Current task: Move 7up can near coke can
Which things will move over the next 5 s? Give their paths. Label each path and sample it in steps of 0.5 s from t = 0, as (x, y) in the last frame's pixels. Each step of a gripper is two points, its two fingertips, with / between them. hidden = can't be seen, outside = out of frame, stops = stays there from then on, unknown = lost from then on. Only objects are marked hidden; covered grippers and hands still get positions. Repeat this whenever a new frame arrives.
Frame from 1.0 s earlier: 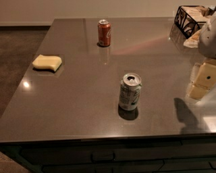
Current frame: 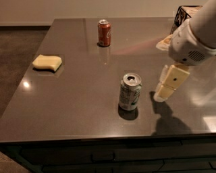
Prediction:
silver and green 7up can: (130, 92) (130, 92) (130, 92) (130, 89) (131, 80) (131, 71) (130, 64) (129, 57) (127, 50) (126, 47) (124, 43)
robot gripper: (157, 99)/(157, 46) (140, 103)/(141, 53) (131, 105)/(131, 60) (127, 101)/(127, 64) (127, 88)/(128, 60) (127, 76)/(130, 56) (125, 66)/(129, 51) (123, 59)/(127, 45) (121, 52)/(125, 38) (119, 47)/(123, 35) (118, 43)/(121, 31)

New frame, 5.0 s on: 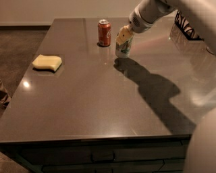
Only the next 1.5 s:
silver and green 7up can: (124, 43) (121, 41) (117, 40) (116, 39)
robot gripper: (118, 43)/(121, 31) (114, 41)/(117, 29) (110, 39)/(113, 28) (109, 39)/(112, 28)

